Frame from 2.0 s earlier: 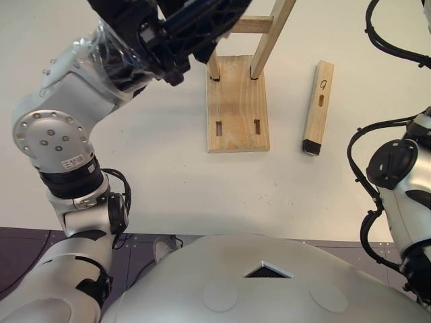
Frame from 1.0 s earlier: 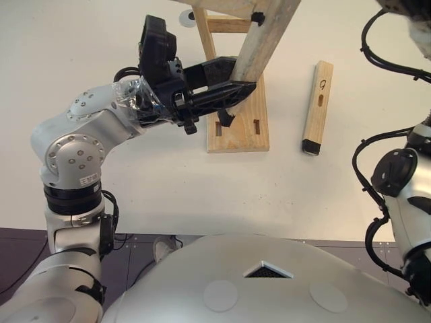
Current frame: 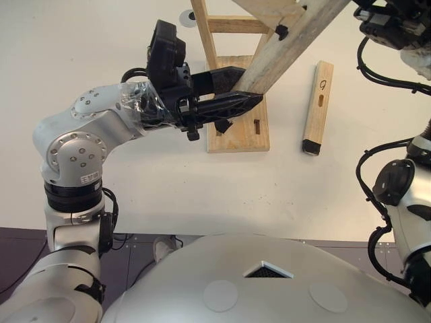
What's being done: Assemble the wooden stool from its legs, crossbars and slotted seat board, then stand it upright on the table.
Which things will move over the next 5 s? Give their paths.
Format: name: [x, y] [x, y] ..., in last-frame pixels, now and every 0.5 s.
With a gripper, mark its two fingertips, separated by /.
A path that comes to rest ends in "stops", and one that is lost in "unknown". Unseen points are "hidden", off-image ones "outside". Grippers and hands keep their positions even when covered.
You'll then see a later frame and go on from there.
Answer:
wooden leg with black-taped tenon: [292, 37] [302, 46] [309, 56] [307, 69] [303, 81] [298, 87] stops
wooden crossbar with black-taped end: [259, 3] [258, 31] [256, 56] [250, 75] [246, 94] [241, 101] stops
wooden leg marked 9: [318, 108] [318, 108] [318, 108] [318, 108] [318, 108] [318, 108] [318, 108] [329, 99] [357, 77] [352, 11] [314, 13]
left gripper: [263, 97]/[246, 70] [237, 84]/[219, 61] [215, 74]/[197, 55] [215, 78]/[197, 61] [205, 81]/[185, 68] [172, 57]/[147, 55] [157, 49]/[130, 51] [147, 57]/[120, 63] outside outside outside
right gripper: [317, 0]/[323, 0] [313, 18]/[317, 10] [307, 37]/[310, 22] [297, 60]/[299, 41] [290, 89]/[293, 67] [288, 108]/[296, 91] [298, 113]/[316, 103] [312, 115]/[340, 115] [344, 95]/[367, 97] [338, 0]/[363, 0] [290, 0]/[307, 0]

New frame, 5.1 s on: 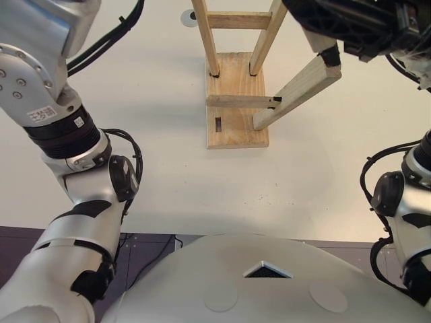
wooden leg with black-taped tenon: [300, 89] [300, 89] [299, 89] [300, 88] [299, 89] [297, 92] [296, 94] [296, 97] [296, 100] [290, 99] [277, 96]
wooden crossbar with black-taped end: [243, 102] [243, 102] [243, 102] [243, 101] [243, 102] [241, 105] [240, 106] [242, 108] [244, 109] [238, 106] [229, 101]
wooden leg marked 9: [306, 13] [310, 17] [199, 4] [165, 42] [165, 77] [168, 85] [178, 87] [190, 90] [198, 89] [189, 84] [183, 76]
wooden leg marked 1: [204, 26] [204, 26] [204, 26] [204, 26] [204, 27] [203, 29] [201, 30] [209, 29] [219, 27] [218, 24] [219, 24]
plain wooden leg: [272, 26] [272, 26] [272, 26] [272, 26] [272, 27] [271, 29] [270, 30] [278, 31] [289, 33] stops
plain wooden crossbar: [238, 20] [238, 20] [238, 20] [238, 20] [239, 22] [237, 24] [236, 26] [244, 27] [254, 28] [253, 25] [252, 24]
left gripper: outside outside outside [156, 13]/[149, 8] [164, 50]/[157, 37] [178, 83]/[173, 59] [194, 96]/[191, 68] [209, 103]/[206, 73] [210, 102]/[204, 68] [173, 96]/[162, 61] [205, 126]/[199, 118]
right gripper: [281, 0]/[296, 0] [283, 3]/[296, 0] [311, 85]/[309, 37] [303, 93]/[303, 61] [302, 92]/[302, 64] [300, 96]/[300, 67] [297, 99]/[298, 69] [284, 107]/[286, 78] [278, 100]/[282, 72] [308, 41]/[314, 18] [267, 101]/[269, 93]

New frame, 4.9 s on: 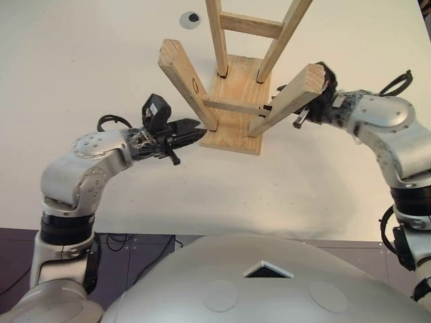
slotted wooden seat board: [238, 104] [229, 91] [228, 88] [232, 87] [242, 122] [242, 133] [244, 144] [235, 131] [243, 116] [249, 106] [248, 106]
wooden leg with black-taped tenon: [288, 99] [234, 85] [224, 83] [213, 68] [179, 68] [176, 73] [181, 74] [184, 49] [196, 37] [205, 30] [204, 30]
wooden crossbar with black-taped end: [236, 106] [199, 78] [192, 72] [187, 59] hidden hidden hidden hidden hidden hidden hidden
wooden leg marked 9: [188, 84] [162, 43] [156, 35] [164, 31] [171, 62] [162, 66] [169, 65] [187, 89] [201, 81] [210, 74] [209, 74]
wooden leg marked 1: [217, 26] [228, 17] [230, 15] [238, 11] [259, 34] [263, 46] [275, 55] [263, 91] [270, 83] [276, 76] [275, 76]
plain wooden leg: [286, 32] [286, 29] [286, 28] [290, 24] [302, 42] [302, 54] [312, 62] [283, 47] [291, 38] [298, 32] [297, 32]
plain wooden crossbar: [251, 26] [256, 19] [257, 18] [263, 14] [275, 41] [277, 54] [287, 66] [270, 77] [277, 69] [284, 63] [282, 63]
left gripper: [207, 131]/[201, 122] [195, 106]/[191, 102] [217, 115]/[206, 102] [224, 109]/[212, 99] [211, 127]/[199, 116] [203, 135]/[194, 121] [204, 139]/[195, 125] [196, 96]/[189, 92] [153, 69]/[142, 66] [161, 91]/[148, 76] [188, 115]/[180, 94]
right gripper: [275, 98]/[277, 89] [235, 111]/[238, 107] [277, 103]/[279, 101] [294, 90]/[297, 87] [308, 103]/[310, 94] [296, 122]/[293, 113] [279, 136]/[282, 124] [266, 106]/[271, 103] [294, 74]/[300, 68] [321, 64]/[325, 61] [312, 123]/[313, 112]

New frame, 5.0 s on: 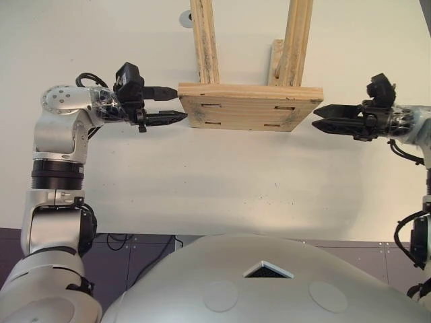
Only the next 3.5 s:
slotted wooden seat board: [248, 106] [249, 106] [242, 104] [228, 59] [202, 3] [229, 3] [256, 2] [273, 2]
wooden leg with black-taped tenon: [204, 30] [205, 30] [197, 30] hidden [160, 57] [163, 49] [165, 42] [166, 37]
wooden crossbar with black-taped end: hidden hidden hidden hidden [172, 46] [175, 33] [179, 21] [181, 13]
wooden leg marked 9: [209, 74] [209, 74] [205, 73] hidden hidden hidden hidden [189, 10]
wooden leg marked 1: [275, 76] [276, 75] [271, 75] hidden hidden hidden hidden [271, 24]
plain wooden leg: [297, 32] [298, 32] [289, 32] hidden [247, 74] [250, 65] [253, 57] [255, 52]
plain wooden crossbar: [282, 63] [283, 63] [277, 63] hidden hidden hidden hidden [265, 27]
left gripper: [188, 115]/[180, 94] [196, 106]/[189, 86] [193, 106]/[185, 90] [158, 55]/[148, 48] [121, 0]/[118, 0] [115, 10]/[110, 12] [108, 21]/[103, 25] [104, 27]/[98, 32]
right gripper: [312, 123]/[313, 112] [291, 119]/[300, 103] [284, 116]/[294, 102] [296, 67]/[302, 61] [283, 0]/[279, 18] [306, 0]/[307, 11] [328, 0]/[334, 4] [342, 0]/[350, 0]

